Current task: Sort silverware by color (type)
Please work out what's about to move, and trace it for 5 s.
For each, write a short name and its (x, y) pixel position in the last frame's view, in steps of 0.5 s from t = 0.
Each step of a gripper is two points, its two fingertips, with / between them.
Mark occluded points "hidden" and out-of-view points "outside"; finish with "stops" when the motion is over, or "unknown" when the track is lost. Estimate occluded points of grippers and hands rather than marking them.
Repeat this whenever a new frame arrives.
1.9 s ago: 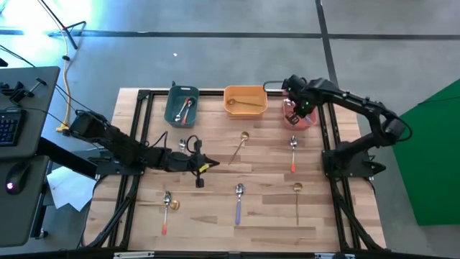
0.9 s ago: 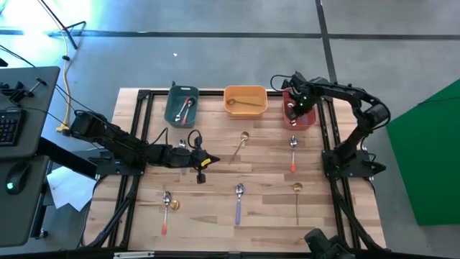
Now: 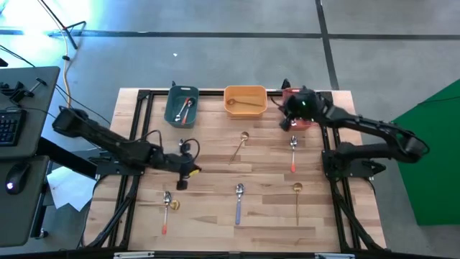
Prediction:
gold spoon: (161, 205) (161, 205) (161, 205) (161, 205) (158, 202) (172, 177) (202, 136) (231, 105) (242, 98) (243, 100) (244, 102)
robot's left gripper: (201, 169)/(201, 170) (177, 183)/(177, 183) (161, 202)/(162, 205) (158, 203)/(159, 209) (155, 206)/(155, 207) (169, 186)/(169, 186) (203, 137)/(203, 137) (234, 100)/(234, 100) (241, 94)/(241, 94) (241, 97)/(241, 97) (241, 98)/(241, 99)
robot's right gripper: (279, 108)/(279, 108) (275, 106)/(275, 106) (275, 106)/(275, 106) (275, 107)/(275, 107) (273, 111)/(273, 111) stops

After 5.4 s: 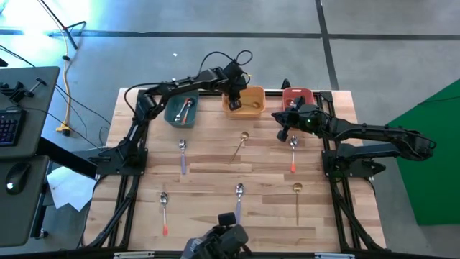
purple-handled spoon: (183, 156) (183, 156) (183, 156) (183, 156) (183, 156) (183, 156) (183, 156) (182, 157) (192, 166) (199, 172) (199, 172)
robot's left gripper: (239, 92)/(239, 96) (250, 93)/(250, 94) (240, 99)/(241, 100) (215, 128)/(215, 128) (199, 147)/(199, 147) (180, 155)/(183, 158) (180, 151)/(185, 156) (182, 155)/(183, 157) (209, 158)/(209, 158) (201, 167)/(201, 171) (200, 171)/(201, 173)
robot's right gripper: (272, 114)/(272, 114) (271, 115)/(271, 115) (271, 117)/(271, 117) (257, 134)/(257, 134) (258, 148)/(258, 148) (259, 151)/(259, 151) (259, 151)/(259, 151) (259, 151)/(259, 151) (259, 150)/(259, 149) (247, 157)/(250, 150) (245, 157)/(247, 150)

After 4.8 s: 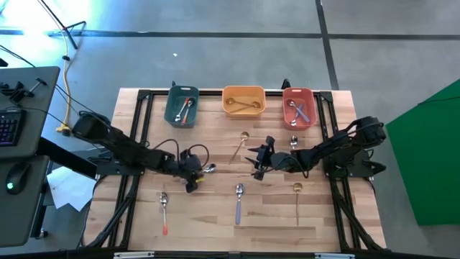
purple-handled spoon: (199, 172) (199, 172) (204, 163) hidden (220, 156) hidden hidden (292, 109) (292, 111) stops
robot's left gripper: (200, 170)/(202, 175) (202, 173)/(202, 173) (216, 160)/(216, 160) (220, 157)/(220, 157) (220, 156)/(220, 156) (217, 152)/(218, 155) (213, 157)/(214, 161) (213, 157)/(214, 161) (213, 160)/(214, 164) (212, 163)/(212, 167) (205, 179)/(205, 180)
robot's right gripper: (245, 157)/(247, 150) (245, 157)/(247, 150) (237, 159)/(240, 150) (229, 160)/(230, 149) (220, 157)/(220, 156) (236, 145)/(236, 145) (285, 104)/(285, 104) (295, 99)/(296, 98) (296, 104)/(299, 101) (295, 103)/(299, 99) (280, 124)/(280, 123)

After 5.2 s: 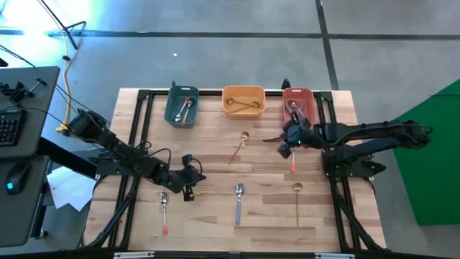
red-handled spoon: (293, 153) (293, 153) (300, 152) (306, 151) (279, 132) (252, 113) (225, 94) (217, 102) (210, 110) (207, 113) (200, 103)
robot's left gripper: (206, 178)/(206, 178) (207, 176)/(207, 176) (206, 177)/(206, 177) (209, 170)/(209, 170) (214, 147)/(215, 147) (214, 122)/(216, 129) (218, 103)/(220, 111) (221, 104)/(222, 112) (224, 115)/(224, 118) (225, 119)/(225, 119) (202, 108)/(202, 108)
robot's right gripper: (281, 136)/(281, 135) (295, 149)/(299, 146) (291, 150)/(295, 148) (288, 150)/(288, 150) (255, 146)/(255, 146) (242, 121)/(242, 121) (227, 95)/(227, 95) (218, 103)/(218, 103) (215, 112)/(215, 112) (216, 112)/(216, 108) (240, 99)/(241, 97)

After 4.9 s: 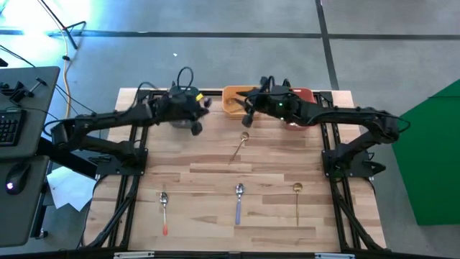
red-handled spoon: (203, 105) (188, 95) (185, 95) (186, 97) (189, 101) (190, 102) (191, 102) (191, 102) (191, 102) (188, 102) (186, 102)
robot's left gripper: (209, 111)/(209, 111) (190, 101)/(190, 101) (185, 104)/(185, 104) (189, 97)/(192, 100) (189, 97)/(192, 100) (191, 102)/(193, 106) (192, 106)/(193, 106) (188, 101)/(188, 101) (193, 100)/(195, 105) (194, 101)/(194, 102) (190, 100)/(190, 100)
robot's right gripper: (234, 98)/(236, 94) (253, 116)/(253, 116) (258, 130)/(258, 130) (255, 136)/(255, 136) (247, 133)/(247, 127) (243, 127)/(243, 121) stops

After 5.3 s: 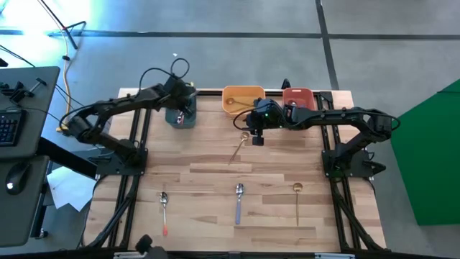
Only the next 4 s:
red-handled spoon: (184, 101) (183, 105) (182, 108) stops
gold spoon: (239, 147) (239, 147) (239, 147) (239, 147) (243, 130) (247, 114) (246, 96) (244, 97) (246, 104)
robot's left gripper: (187, 102)/(187, 102) (181, 104)/(182, 105) (187, 100)/(190, 104) (196, 112)/(198, 116) (198, 117)/(199, 121) (197, 118)/(199, 122) (198, 119)/(200, 123) stops
robot's right gripper: (243, 128)/(243, 122) (244, 128)/(244, 122) (242, 144)/(241, 135) (241, 145)/(239, 138) (242, 143)/(241, 142) (244, 123)/(244, 123) (251, 98)/(251, 98) (250, 101)/(250, 101) (252, 101)/(253, 97)

